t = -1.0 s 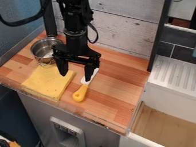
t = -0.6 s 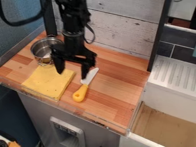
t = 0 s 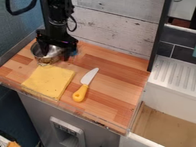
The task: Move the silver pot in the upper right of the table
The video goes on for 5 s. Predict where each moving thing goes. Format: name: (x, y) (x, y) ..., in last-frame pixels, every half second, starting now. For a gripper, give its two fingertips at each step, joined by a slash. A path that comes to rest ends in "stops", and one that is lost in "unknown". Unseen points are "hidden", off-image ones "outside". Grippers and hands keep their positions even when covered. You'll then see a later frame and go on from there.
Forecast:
silver pot: (47, 51) (47, 51) (47, 51) (47, 50) (47, 46) (47, 42) (47, 38) (77, 49) (108, 59) (121, 65) (122, 66)
black robot gripper: (45, 56)/(66, 60) (44, 51)/(62, 56) (49, 54)/(62, 59) (54, 56)/(62, 60) (58, 52)/(64, 54) (61, 47)/(66, 49) (65, 43)/(68, 44) (93, 55)/(96, 57) (121, 68)/(124, 70) (132, 75)/(135, 78) (130, 74)/(137, 81)

